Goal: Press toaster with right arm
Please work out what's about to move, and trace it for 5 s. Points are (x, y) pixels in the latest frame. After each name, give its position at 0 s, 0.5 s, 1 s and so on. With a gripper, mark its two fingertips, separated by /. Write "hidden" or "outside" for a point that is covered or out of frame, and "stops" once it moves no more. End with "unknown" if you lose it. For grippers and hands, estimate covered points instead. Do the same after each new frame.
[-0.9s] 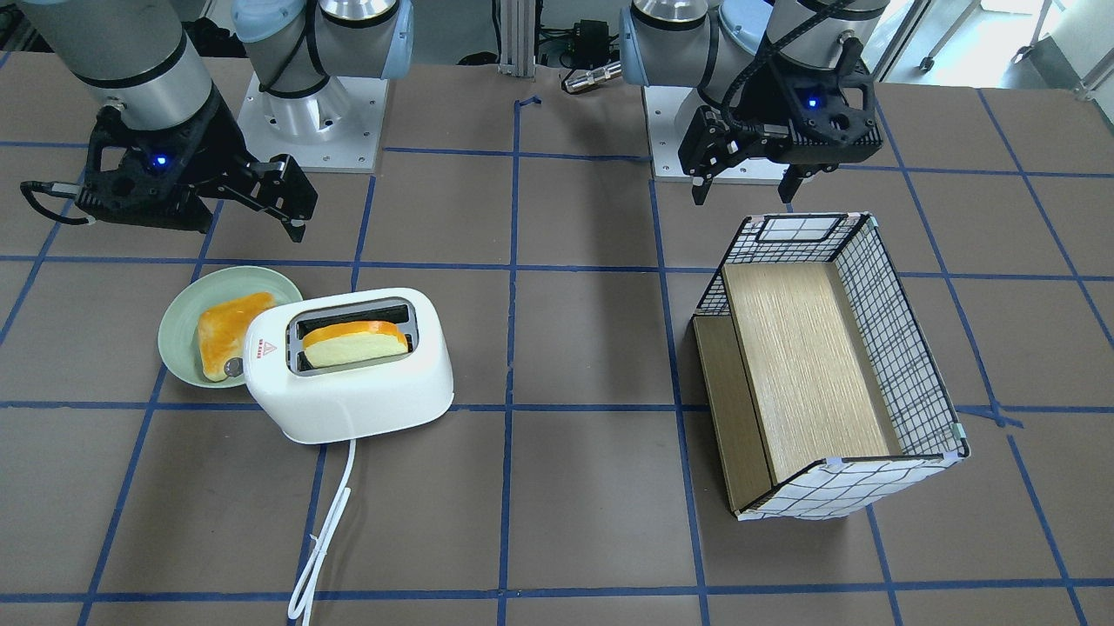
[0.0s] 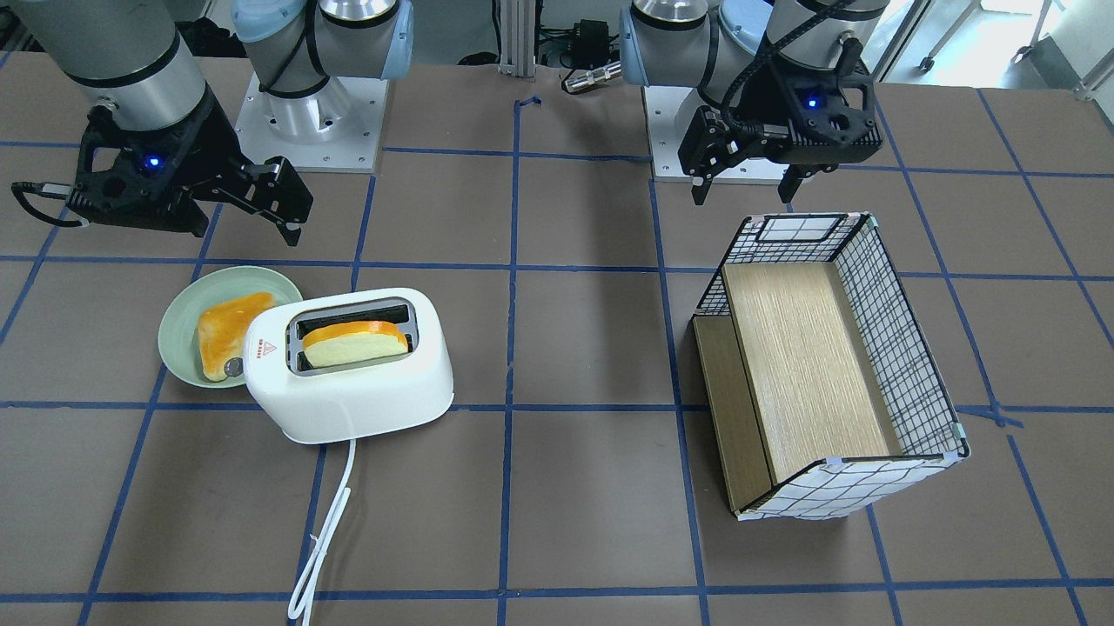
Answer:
robot's right gripper: (293, 239)/(208, 231) (284, 240)/(199, 230) (284, 239)/(199, 229) (242, 255)/(161, 246) (197, 287)/(163, 285) (189, 314)/(188, 314) (215, 350)/(215, 350) (231, 360)/(231, 360) (239, 361)/(238, 361) (240, 371)/(240, 371) (243, 379)/(242, 379)

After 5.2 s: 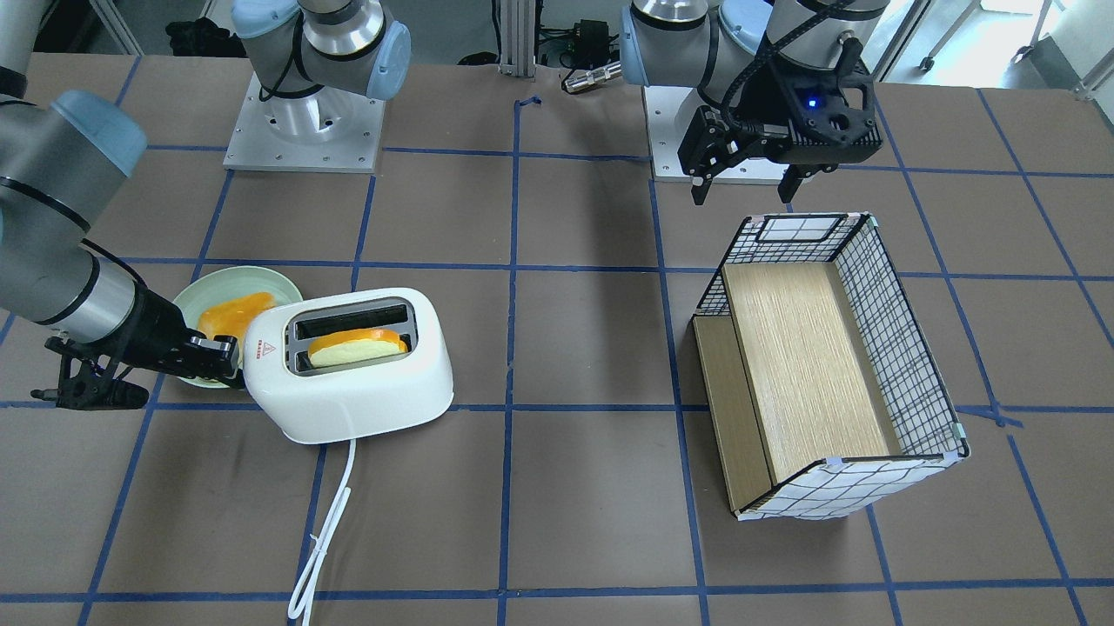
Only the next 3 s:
robot's right gripper: (243, 381)/(242, 381) (244, 382)/(244, 382) (240, 382)/(236, 382) (226, 365)/(188, 363) (204, 321)/(133, 316) (213, 267)/(134, 257) (280, 245)/(197, 235)

